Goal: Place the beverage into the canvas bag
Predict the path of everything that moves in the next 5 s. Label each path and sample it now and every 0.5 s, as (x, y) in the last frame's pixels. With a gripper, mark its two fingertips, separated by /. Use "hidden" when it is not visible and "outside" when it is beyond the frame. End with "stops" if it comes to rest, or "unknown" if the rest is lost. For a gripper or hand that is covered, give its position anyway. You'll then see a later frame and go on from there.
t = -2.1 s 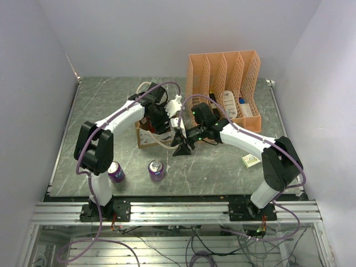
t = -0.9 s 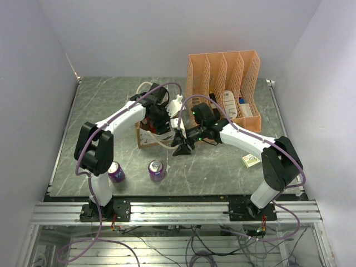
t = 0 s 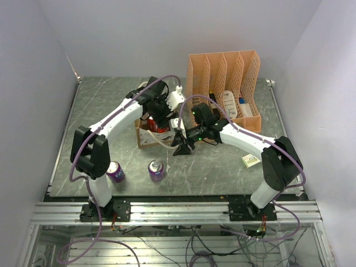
purple soda can: (115, 172) (115, 172) (115, 172) (115, 172) (115, 172) (115, 172) (115, 172) (115, 169) (118, 148) (130, 125) (146, 113)
robot's left gripper: (163, 114)/(170, 127) (159, 104)/(167, 118) (128, 111)/(141, 126) (114, 144)/(125, 159) (109, 159)/(119, 174) (107, 165)/(116, 178) (108, 164)/(117, 177) (109, 163)/(117, 175) (109, 141)/(118, 153) (119, 119)/(129, 132) (137, 105)/(146, 116)
robot's right gripper: (173, 155)/(171, 147) (173, 155)/(171, 147) (172, 156)/(170, 147) (171, 156)/(169, 148) (171, 156)/(169, 148) (170, 157)/(169, 149) (170, 157)/(168, 149) (169, 158)/(168, 150) stops

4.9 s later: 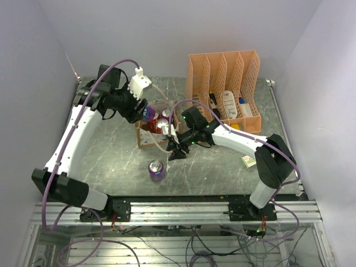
purple soda can: (145, 112) (154, 115) (147, 120) (143, 121) (145, 122) (146, 123) (147, 126) (148, 128) stops
robot's left gripper: (134, 106)/(144, 117) (144, 108)/(153, 118) (139, 113)/(148, 123) (136, 117)/(145, 127) (139, 118)/(148, 128) (143, 120)/(151, 130) (144, 122)/(152, 132) (145, 126)/(153, 135) (145, 128)/(153, 137) stops

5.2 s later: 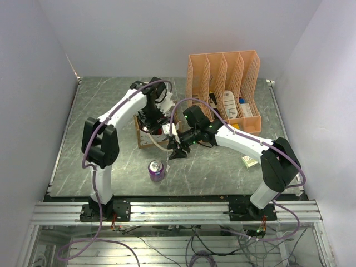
purple soda can: (156, 171) (156, 171) (156, 171) (156, 171) (156, 171) (156, 171) (156, 171) (156, 171) (156, 170) (149, 163) (140, 149)
robot's left gripper: (144, 125)/(154, 136) (145, 117)/(155, 129) (131, 106)/(144, 118) (109, 116)/(126, 128) (131, 142)/(137, 160) (146, 155)/(145, 175) (157, 159)/(153, 177) (161, 162)/(157, 179) (161, 164)/(157, 178) (157, 153)/(154, 169) (135, 137)/(140, 153)

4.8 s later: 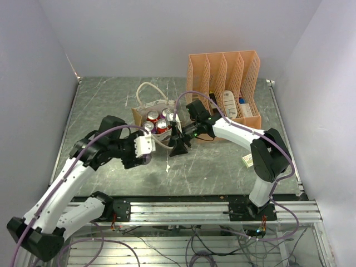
purple soda can: (142, 156) (135, 135) (143, 118) (148, 114) (147, 113) (143, 113) (141, 114) (141, 116) (141, 118) (142, 119) (143, 121)
robot's left gripper: (142, 145)/(144, 161) (132, 123)/(139, 140) (138, 106)/(147, 118) (146, 102)/(155, 113) (146, 102)/(155, 112) (139, 101)/(149, 112) (135, 103)/(145, 113) (135, 107)/(145, 117) (136, 108)/(145, 118) (136, 109)/(146, 119) (137, 112)/(146, 121)
robot's right gripper: (170, 155)/(167, 148) (167, 159)/(165, 151) (166, 161)/(163, 152) stops

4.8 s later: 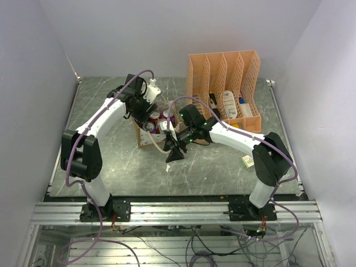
robot's left gripper: (137, 111)/(146, 120) (137, 112)/(146, 122) (135, 111)/(147, 121) (134, 107)/(146, 118) (131, 104)/(143, 116) (120, 103)/(135, 115) (111, 106)/(129, 117) (98, 108)/(119, 116) (88, 108)/(110, 111) (81, 110)/(105, 112) (81, 112)/(105, 113)
robot's right gripper: (166, 162)/(163, 153) (166, 162)/(163, 153) (166, 162)/(163, 153) (166, 162)/(163, 153) (165, 162)/(163, 153) (165, 158)/(163, 140) (163, 143)/(167, 123) (188, 107)/(203, 92) (216, 89)/(238, 78) (234, 103)/(257, 97) (242, 113)/(266, 107)

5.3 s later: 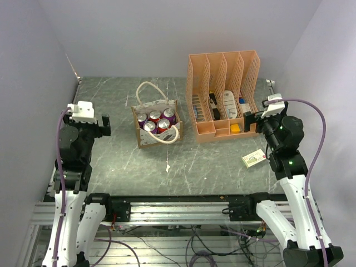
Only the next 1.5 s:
robot's right gripper: (245, 113)/(269, 107) (251, 111)/(276, 108) (254, 110)/(279, 108) (254, 110)/(279, 108)

